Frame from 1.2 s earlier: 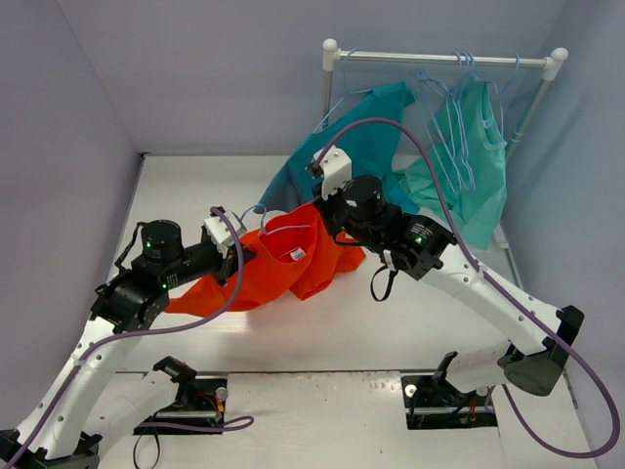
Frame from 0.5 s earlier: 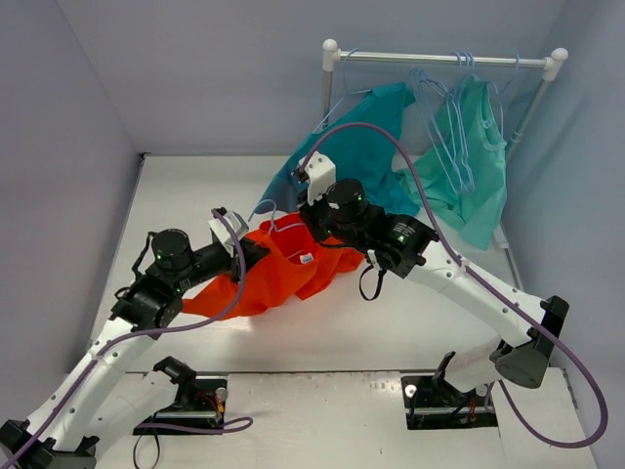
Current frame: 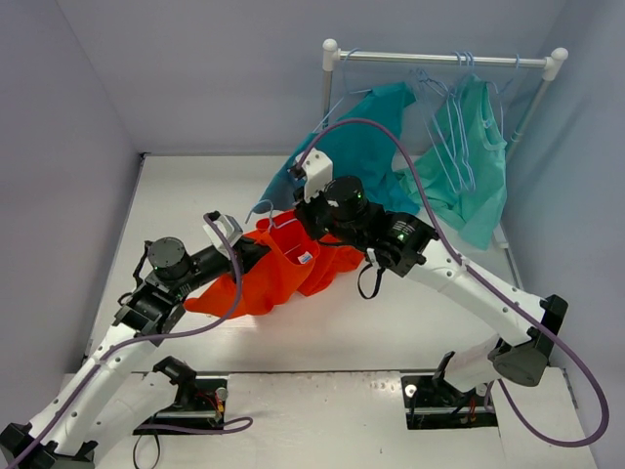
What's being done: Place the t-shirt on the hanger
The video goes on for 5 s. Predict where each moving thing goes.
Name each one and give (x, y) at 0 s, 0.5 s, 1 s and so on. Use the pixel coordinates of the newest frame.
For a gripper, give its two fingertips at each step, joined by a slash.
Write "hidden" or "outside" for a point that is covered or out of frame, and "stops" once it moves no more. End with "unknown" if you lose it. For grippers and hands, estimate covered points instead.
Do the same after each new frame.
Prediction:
orange t-shirt: (279, 267) (281, 263) (286, 260) (289, 264) (291, 262) (295, 260) (309, 256) (317, 233) (320, 181) (337, 230) (364, 259)
light blue hanger: (276, 234) (275, 234) (276, 237) (285, 241) (287, 238) (283, 234) (286, 223) (298, 183) (323, 110) (331, 170) (352, 204)
robot's left gripper: (269, 244)/(269, 244) (269, 246)/(269, 246) (271, 247)/(271, 247) (277, 250)/(277, 250) (279, 250)/(279, 250) (270, 241)/(270, 242) (245, 235)/(248, 238) (180, 194)/(210, 213) (115, 186)/(162, 192) (119, 200)/(165, 202) (150, 232)/(189, 235)
robot's right gripper: (294, 212)/(294, 212) (289, 206)/(293, 202) (345, 193)/(361, 178) (334, 229)/(342, 205) (333, 237)/(335, 228) (339, 234)/(339, 233) (349, 224)/(349, 224) (359, 198)/(359, 198) (402, 126)/(402, 126) (390, 201)/(390, 201) (401, 236)/(401, 236)

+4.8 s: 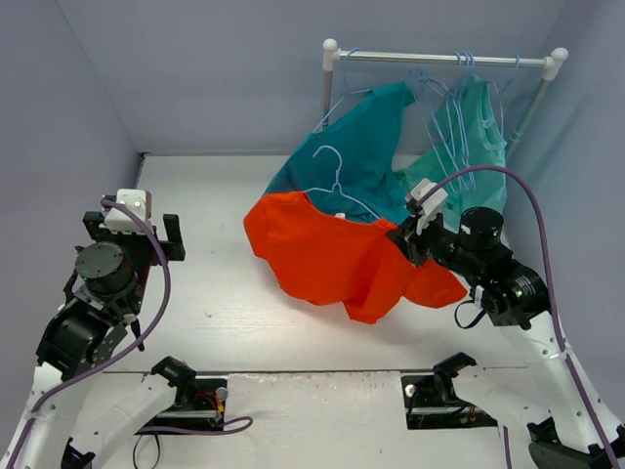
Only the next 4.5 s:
orange t-shirt: (347, 256) (381, 251) (405, 216) (414, 196) (402, 186) (398, 184) stops
light blue hanger: (335, 202) (379, 192) (423, 140) (442, 110) (420, 102) (415, 105) (414, 109) stops
robot's left gripper: (136, 217)/(177, 219) (161, 239)/(198, 241) (158, 243)/(194, 243) (155, 243)/(192, 242) (151, 243)/(188, 242) (151, 244)/(188, 241) (152, 245)/(189, 243) (152, 245)/(189, 243) (146, 247)/(183, 245) (146, 259)/(183, 257)
robot's right gripper: (387, 231)/(387, 230) (436, 222)/(436, 222) (467, 159)/(467, 159) (457, 140)/(457, 140) (433, 131)/(433, 131) (423, 151)/(423, 151) (410, 156)/(427, 155) (427, 142)/(471, 143) (474, 209)/(524, 213) (475, 237)/(520, 246)

